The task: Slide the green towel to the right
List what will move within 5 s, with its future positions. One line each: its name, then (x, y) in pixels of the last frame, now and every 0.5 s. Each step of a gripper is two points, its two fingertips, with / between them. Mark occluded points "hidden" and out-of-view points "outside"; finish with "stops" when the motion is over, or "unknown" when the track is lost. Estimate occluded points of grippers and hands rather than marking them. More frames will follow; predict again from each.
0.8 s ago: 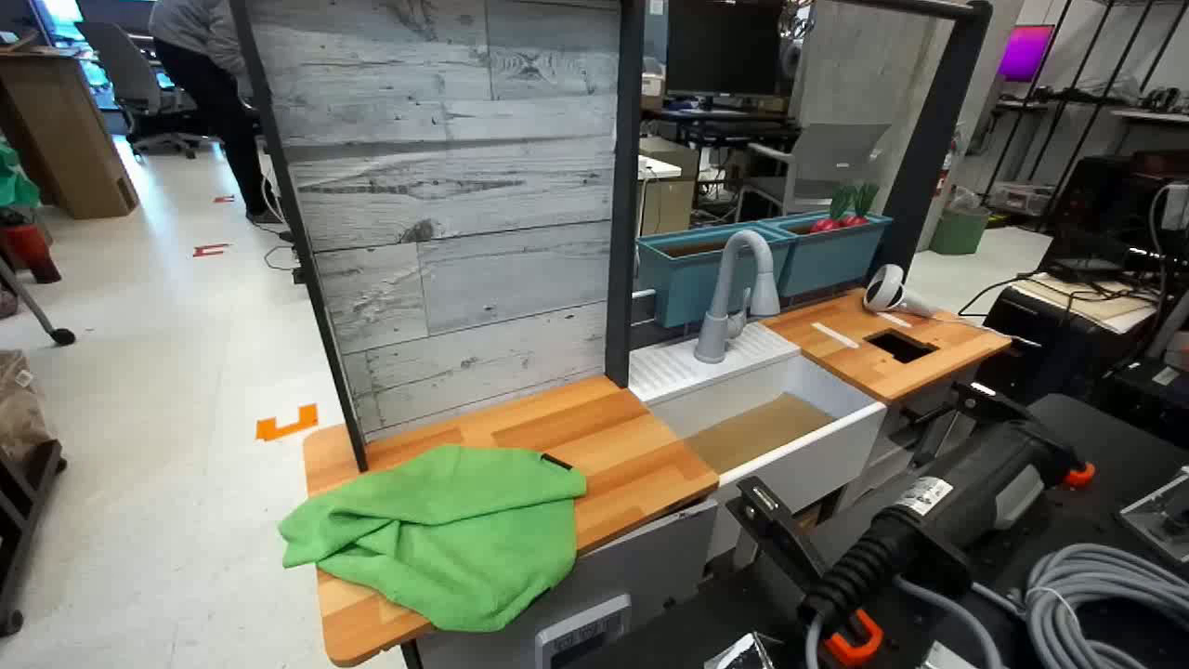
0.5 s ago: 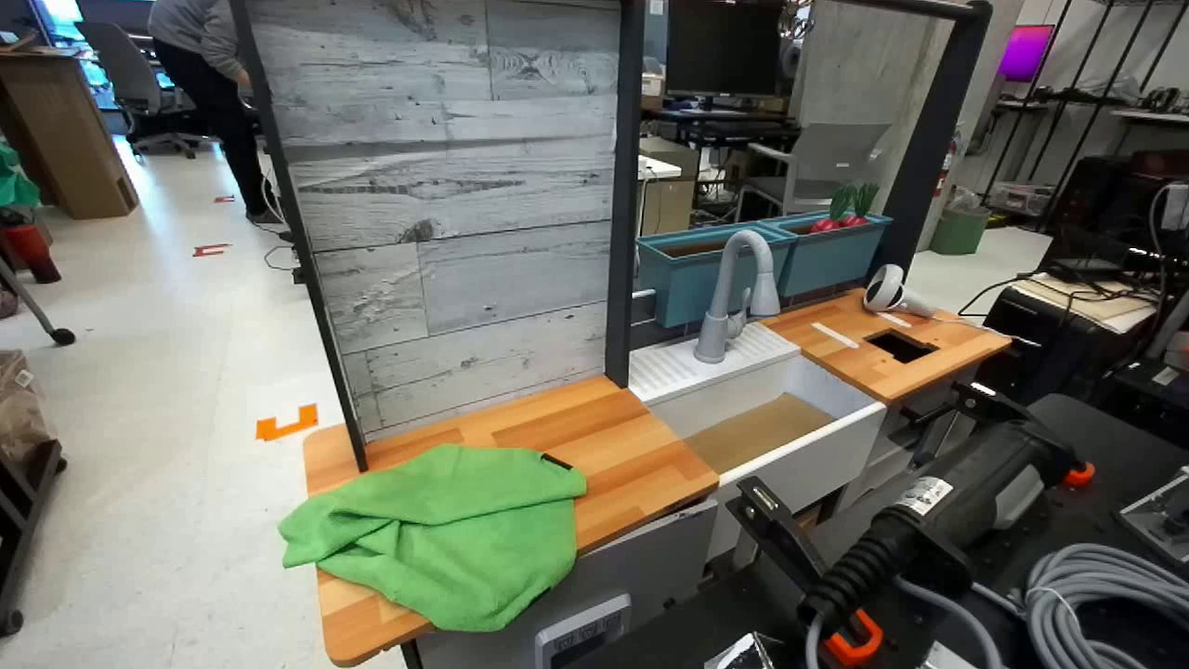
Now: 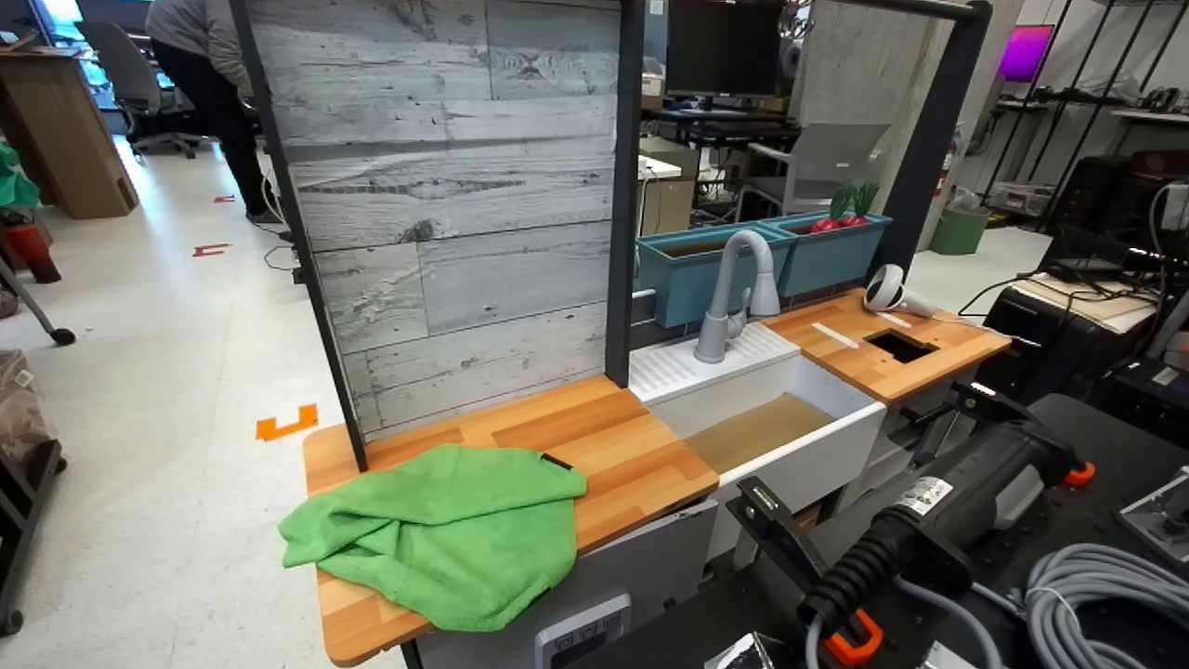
gripper: outside outside outside outside outside (948, 79)/(837, 88) (741, 241)/(640, 278) (647, 313)/(550, 349) (626, 324)/(530, 359) (547, 411)/(457, 454) (485, 460)/(398, 505)

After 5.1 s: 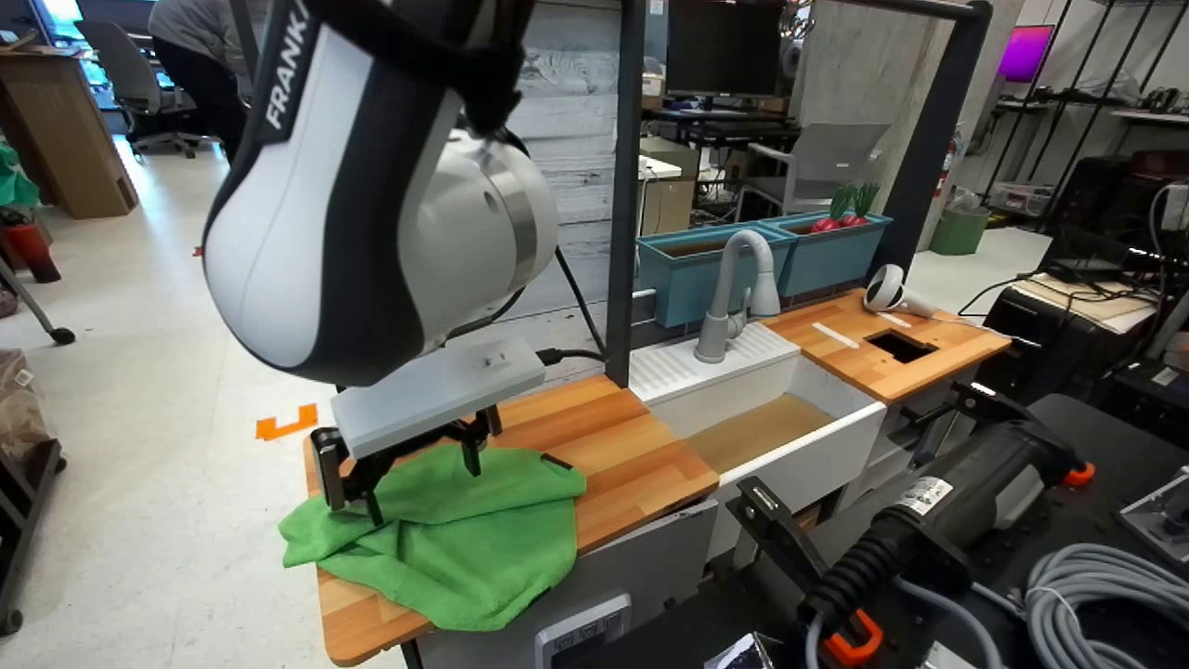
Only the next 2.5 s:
green towel: (446, 531) (446, 531) (446, 528) (505, 507) (581, 479) (617, 466)
gripper: (471, 470)/(383, 515) (447, 490)/(362, 536) (447, 489)/(364, 535) (491, 466)/(417, 505) (578, 435)/(515, 461) (617, 418)/(553, 436)

